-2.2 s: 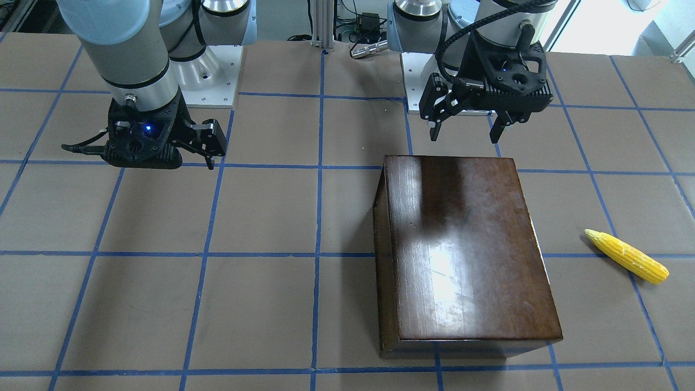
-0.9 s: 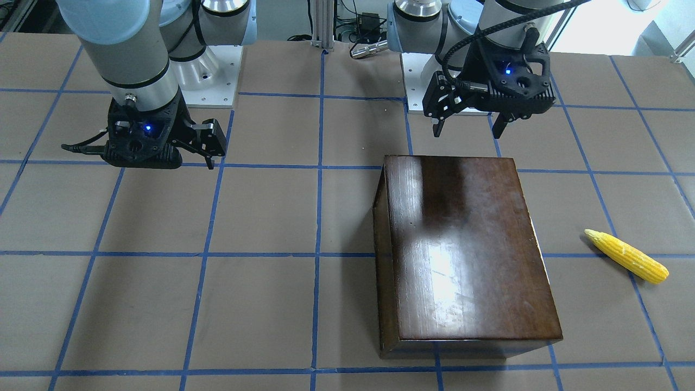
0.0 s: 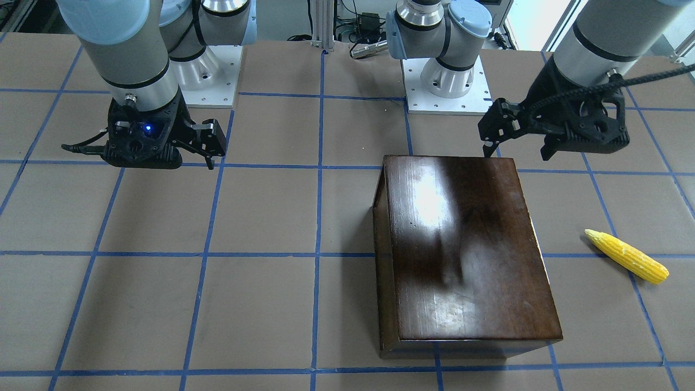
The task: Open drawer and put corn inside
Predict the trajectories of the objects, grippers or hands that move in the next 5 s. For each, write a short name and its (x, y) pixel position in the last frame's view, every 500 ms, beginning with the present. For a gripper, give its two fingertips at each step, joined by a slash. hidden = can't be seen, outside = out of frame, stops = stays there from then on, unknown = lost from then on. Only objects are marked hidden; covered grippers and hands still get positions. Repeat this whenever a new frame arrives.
robot's left gripper: (537, 155)/(484, 153) (581, 179)/(532, 173) (607, 206)/(562, 194) (600, 238)/(559, 224) (594, 256)/(557, 243) (589, 263)/(554, 251) (582, 265)/(549, 254) (578, 264)/(546, 254) (570, 261)/(539, 253) (562, 258)/(532, 250) (555, 256)/(526, 249)

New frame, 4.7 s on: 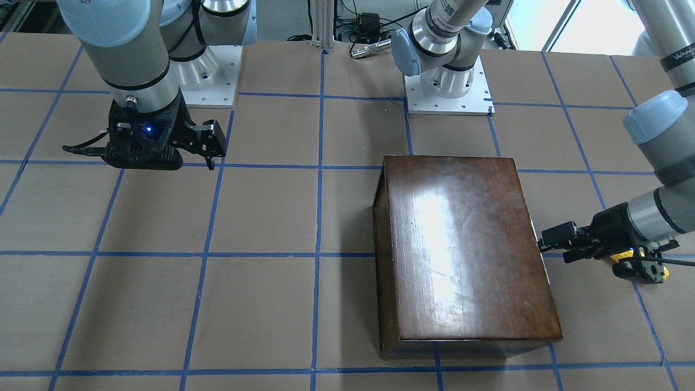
light wooden drawer with dark front: hidden hidden hidden hidden hidden hidden (526, 250) (534, 250) (543, 250) (550, 250) (557, 250)
robot's left gripper: (558, 257)/(529, 249) (554, 257)/(525, 250) (554, 259)/(525, 251) (557, 259)/(527, 252) (566, 260)/(535, 253) (578, 260)/(546, 253) (587, 259)/(555, 253) (593, 260)/(562, 255) (605, 259)/(574, 254) (612, 255)/(581, 251) (618, 252)/(586, 249)

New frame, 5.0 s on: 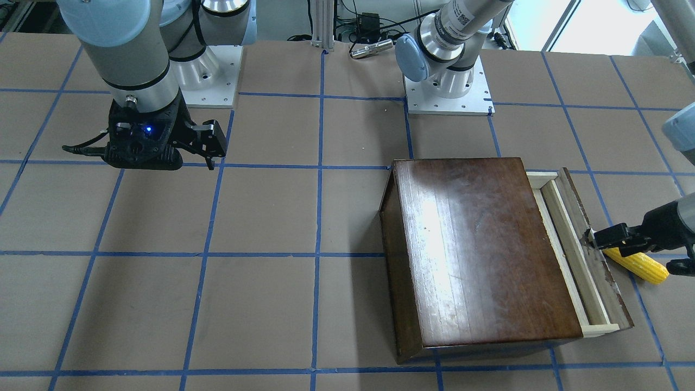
light wooden drawer with dark front: (557, 250) (564, 249) (569, 249) (573, 249) stops
robot's left gripper: (618, 252)/(586, 249) (623, 250)/(590, 247) (636, 246)/(603, 244) (648, 247)/(613, 246) (669, 237)/(632, 236) outside/(666, 228) (688, 239)/(655, 241) (668, 245)/(638, 247) (657, 249)/(629, 252) (653, 258)/(626, 263) (648, 264)/(626, 267)

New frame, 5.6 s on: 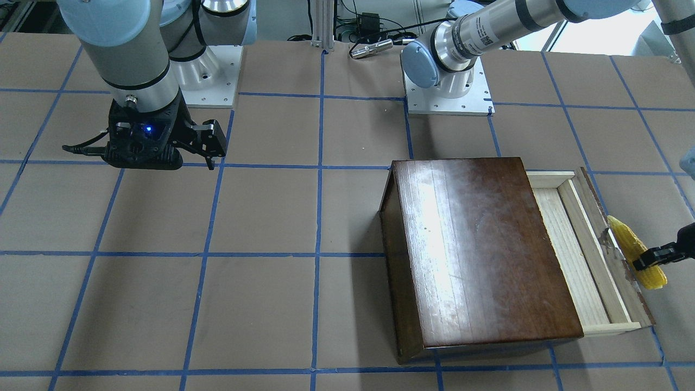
yellow corn cob: (636, 252) (649, 245) (655, 238) (658, 230) (660, 223) (642, 224) (622, 225) (602, 226) (595, 226) (588, 226) (578, 236)
robot's left gripper: (644, 265)/(634, 266) (656, 259)/(647, 261) (675, 247)/(666, 248) (682, 240)/(671, 240) (660, 239)/(648, 238) (637, 240)/(625, 238) (621, 243)/(609, 241) (605, 244)/(594, 242) (594, 244)/(583, 242) (587, 244)/(577, 242) (602, 242)/(569, 237)

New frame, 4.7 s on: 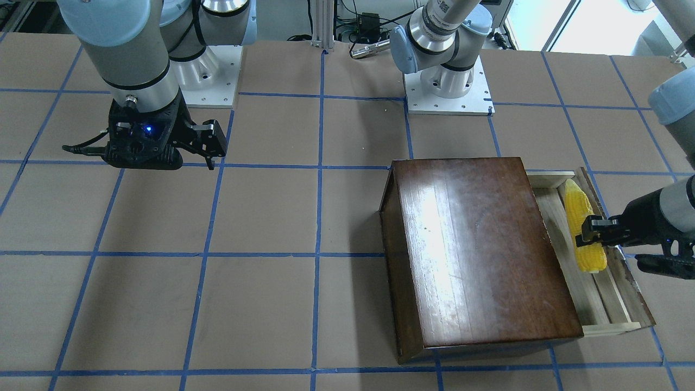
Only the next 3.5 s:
yellow corn cob: (584, 226) (572, 245) stops
robot's left gripper: (589, 243)/(575, 241) (613, 236)/(570, 229) (619, 205)/(571, 199) (575, 174)/(521, 172) (523, 148)/(466, 149) (500, 127)/(443, 128) (500, 121)/(443, 122) (496, 121)/(440, 122)

